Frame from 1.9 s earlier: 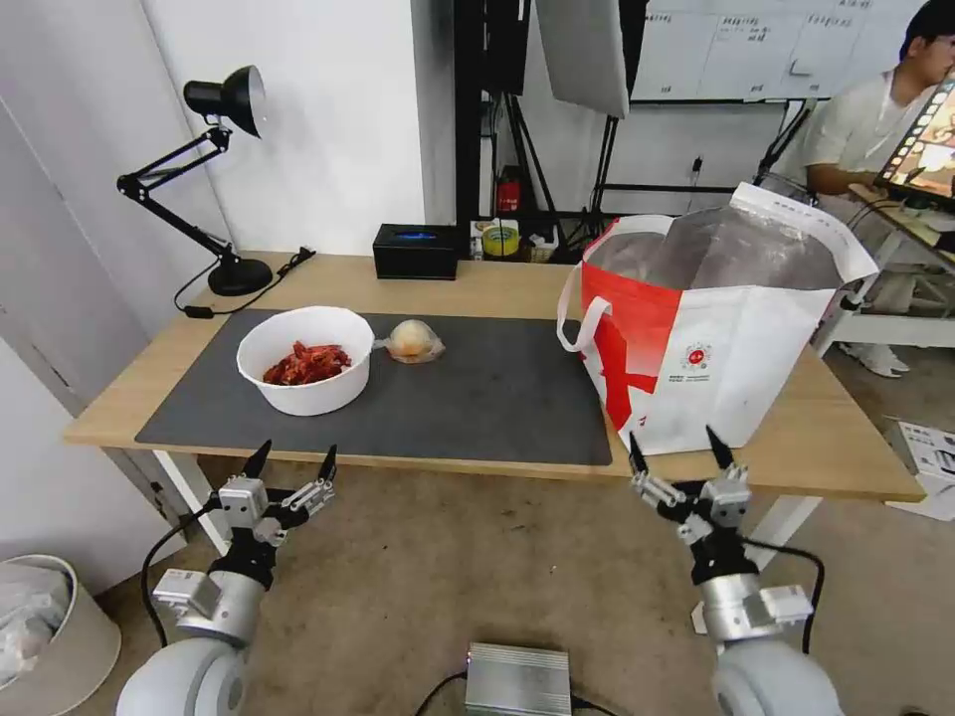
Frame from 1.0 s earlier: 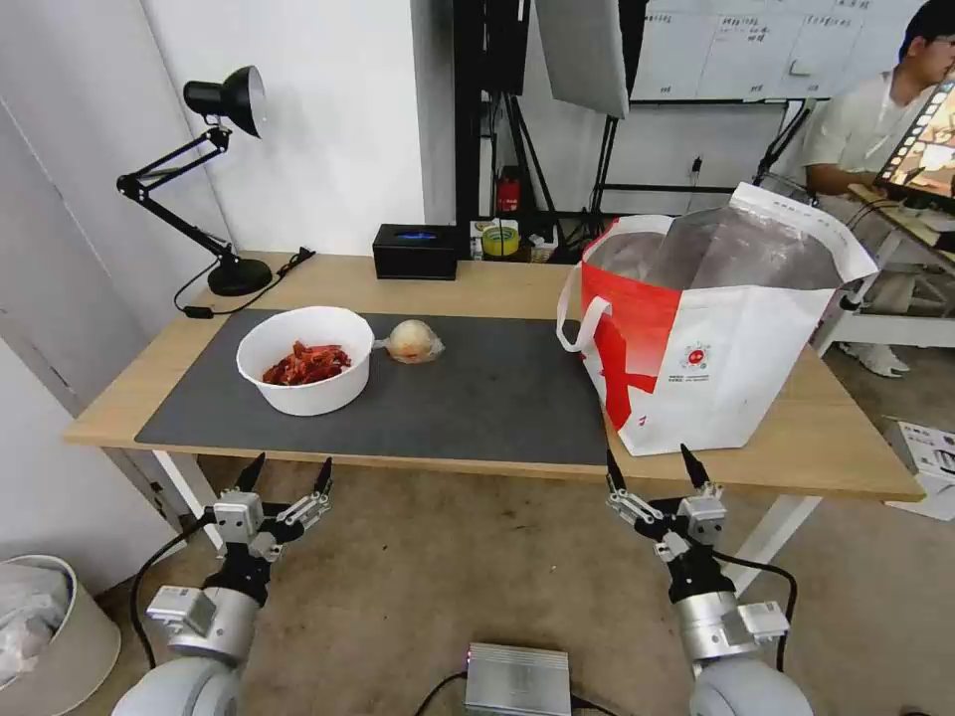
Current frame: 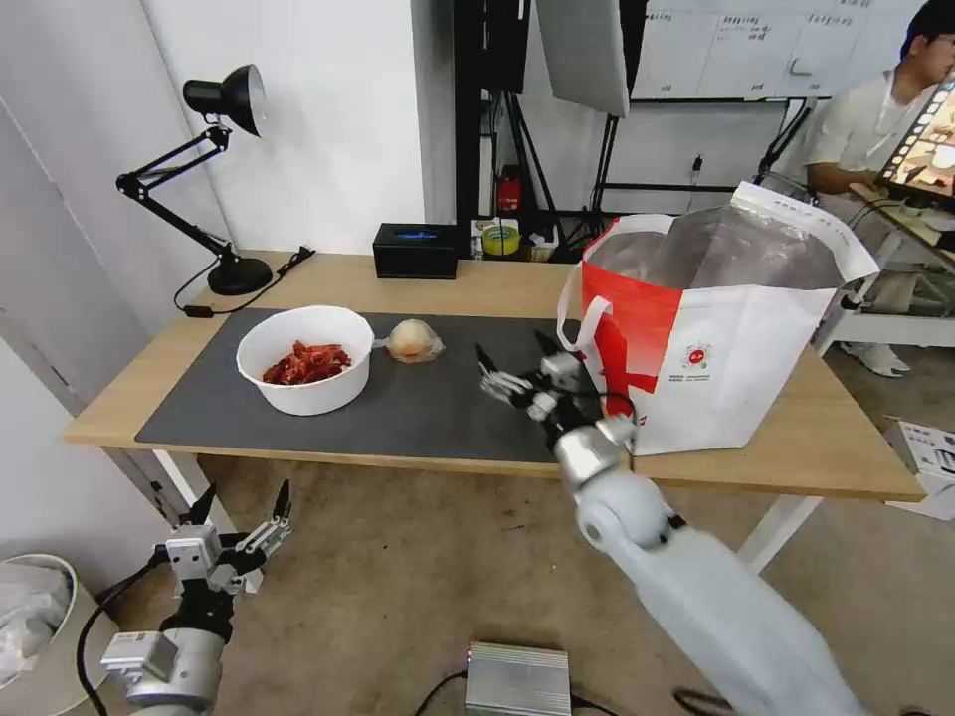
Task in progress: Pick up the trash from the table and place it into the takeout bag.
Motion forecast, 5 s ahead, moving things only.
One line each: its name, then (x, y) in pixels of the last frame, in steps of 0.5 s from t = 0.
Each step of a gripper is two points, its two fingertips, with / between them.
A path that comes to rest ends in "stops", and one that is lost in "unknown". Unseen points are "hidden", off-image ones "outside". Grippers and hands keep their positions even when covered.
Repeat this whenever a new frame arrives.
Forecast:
bun wrapped in clear plastic: (412, 342) (412, 342) (412, 342) (412, 342) (412, 341) (415, 335) (412, 334) (423, 304) (447, 271) (516, 247) (632, 182)
robot's right gripper: (532, 331)/(475, 346) (485, 268)/(431, 280) (434, 269)/(382, 279) (436, 306)/(388, 320) (444, 326)/(399, 342) (439, 336)/(414, 344) (424, 345)/(424, 345) (430, 317)/(430, 317) (462, 285)/(462, 285) (525, 276)/(525, 276) (650, 201)/(649, 201)

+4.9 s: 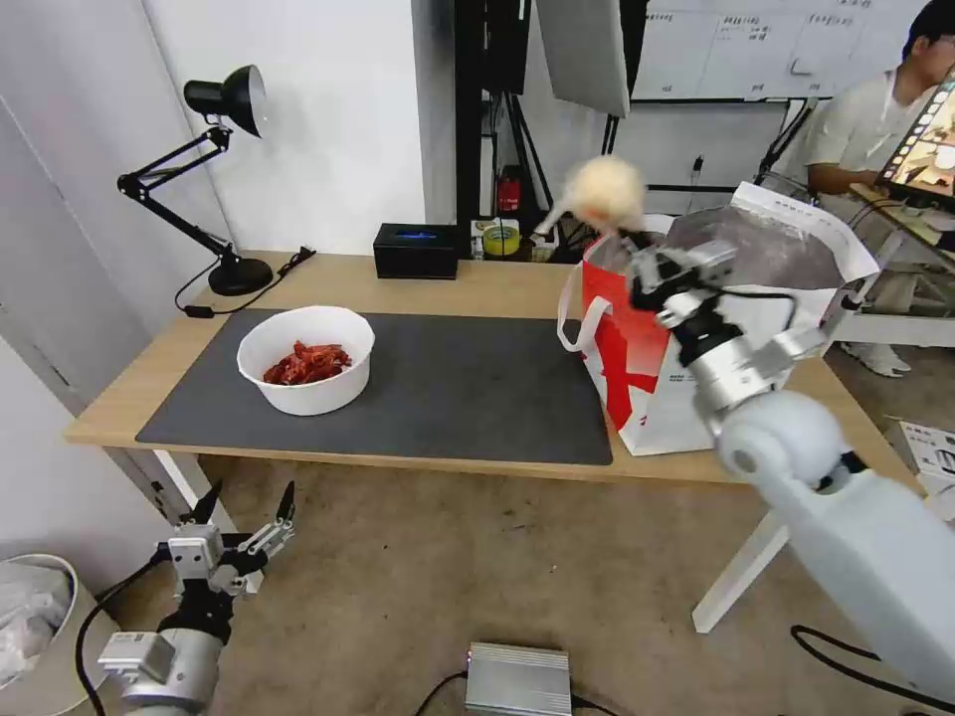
bun wrapped in clear plastic: (604, 195) (742, 130) hidden hidden hidden hidden hidden hidden hidden hidden hidden
robot's left gripper: (217, 487)/(293, 485) (217, 484)/(292, 482) (216, 480)/(292, 479) (216, 479)/(292, 479) (213, 478)/(289, 476) (209, 475)/(285, 472) (229, 474)/(303, 473) (239, 472)/(312, 471) (241, 468)/(313, 465) (242, 470)/(314, 467) (240, 458)/(312, 457)
robot's right gripper: (621, 217)/(620, 217) (752, 158)/(752, 158) (777, 219)/(777, 219) (797, 232)/(773, 231) (791, 177)/(720, 177) (731, 223)/(657, 244) (771, 319)/(696, 333) (759, 410)/(682, 416) (702, 445)/(628, 452) (689, 454)/(617, 461) (689, 453)/(616, 461)

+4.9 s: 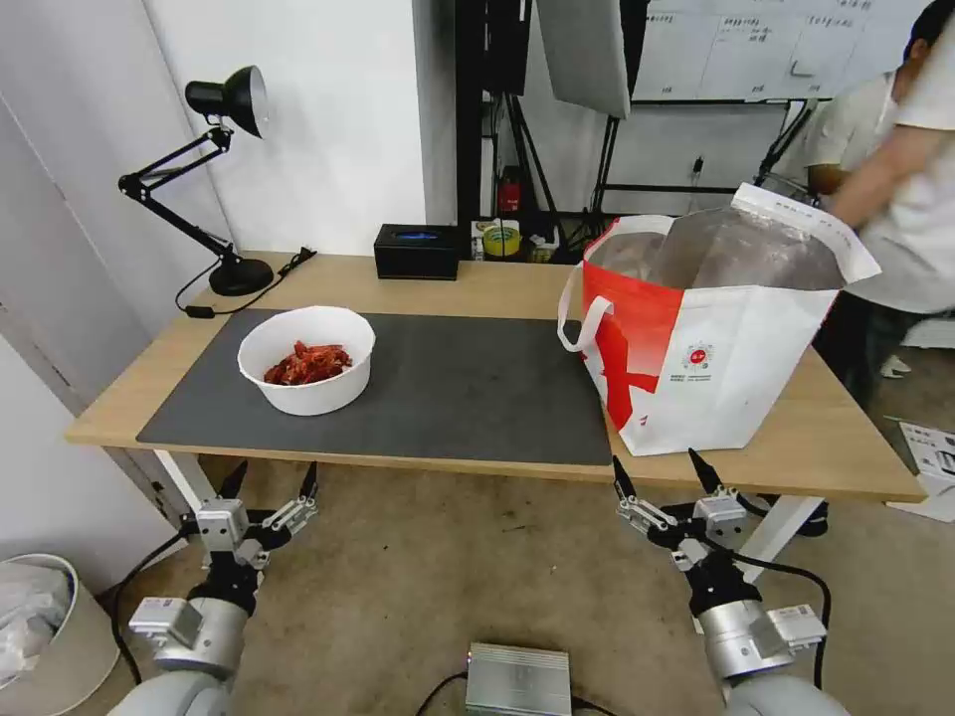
white bowl of crayfish shells: (306, 360) (306, 360) (306, 360) (306, 360) (306, 360) (306, 360) (307, 359) (314, 359) (321, 358) (334, 362) (355, 359)
robot's left gripper: (243, 467)/(315, 465) (217, 398)/(288, 399) (180, 319)/(248, 327) (207, 319)/(265, 322) (239, 311)/(294, 315) (241, 326)/(294, 329) (248, 337)/(299, 340) (266, 338)/(292, 340) (281, 342)/(281, 342) (288, 339)/(288, 339) (303, 333)/(303, 333)

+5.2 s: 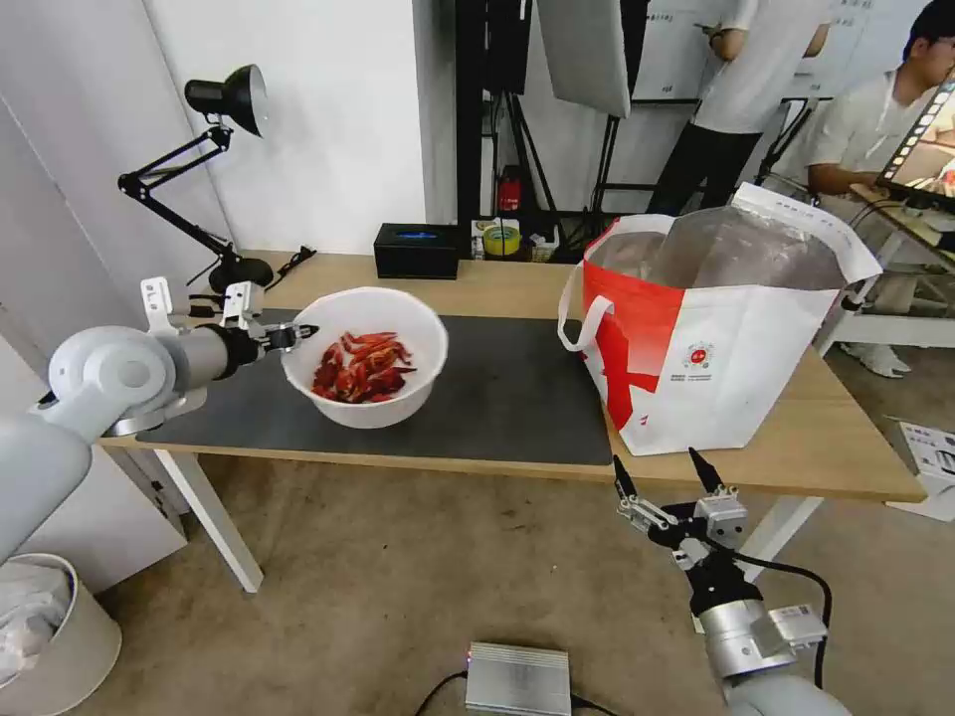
white bowl of crayfish shells: (366, 356) (470, 328) (578, 289) (688, 253) (799, 221) (802, 208) (778, 199) (755, 189) (734, 240) (715, 265) (713, 276)
robot's left gripper: (315, 327)/(315, 327) (415, 289)/(415, 289) (521, 240)/(521, 240) (628, 201)/(628, 201) (699, 176)/(699, 176) (727, 162)/(727, 162) (674, 177)/(675, 177) (660, 172)/(660, 171) (651, 222)/(651, 222) (638, 248)/(638, 248) (621, 258)/(629, 257)

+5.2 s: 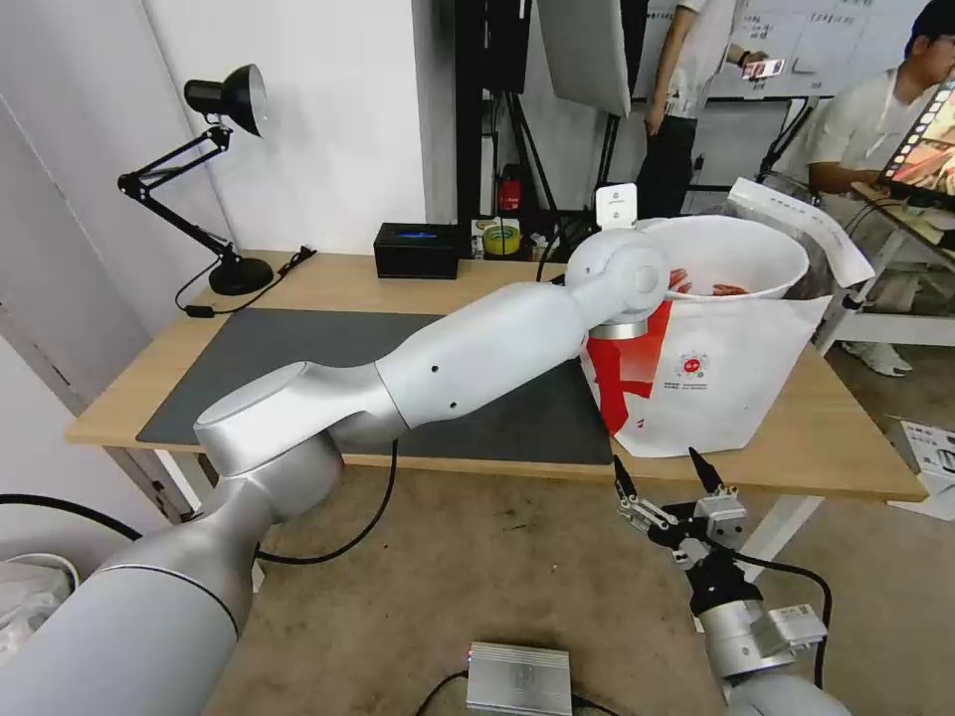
white bowl of crayfish shells: (716, 279) (719, 282) (709, 270) (712, 310) hidden hidden hidden hidden hidden hidden hidden
robot's left gripper: (615, 259)/(638, 256) (598, 260)/(658, 253) (592, 245)/(661, 249) (607, 219)/(681, 222) (604, 191)/(682, 191) (553, 163)/(625, 180) (463, 205)/(529, 219) (359, 248)/(425, 260) (271, 298)/(343, 306) (279, 370)/(350, 375) (273, 421)/(346, 431)

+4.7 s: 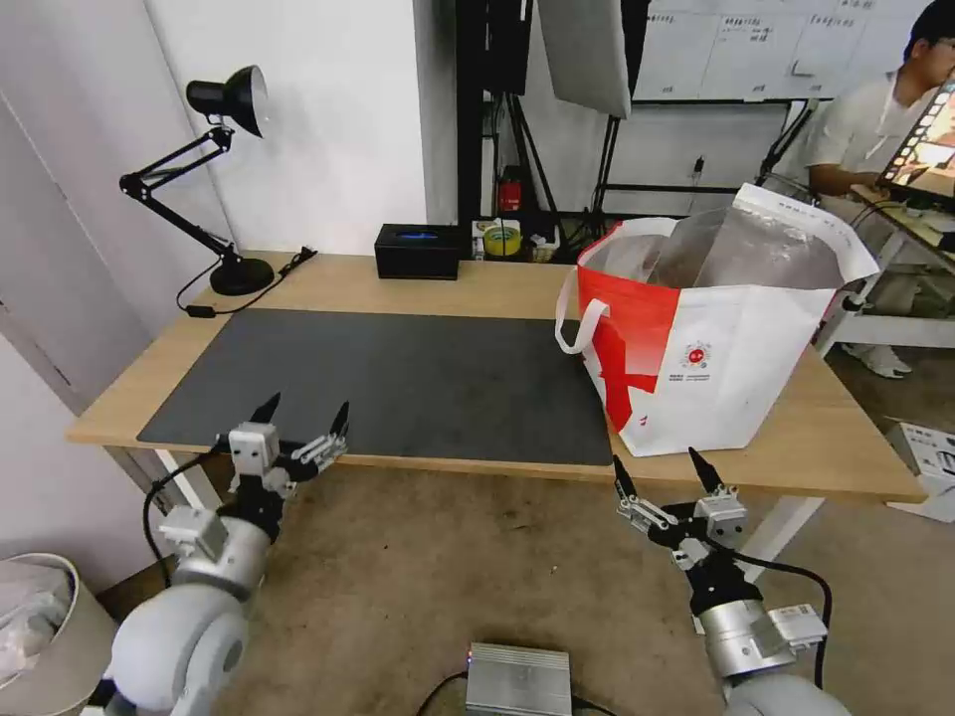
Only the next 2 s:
robot's left gripper: (275, 399)/(347, 406) (275, 433)/(349, 443) (279, 441)/(352, 456) stops

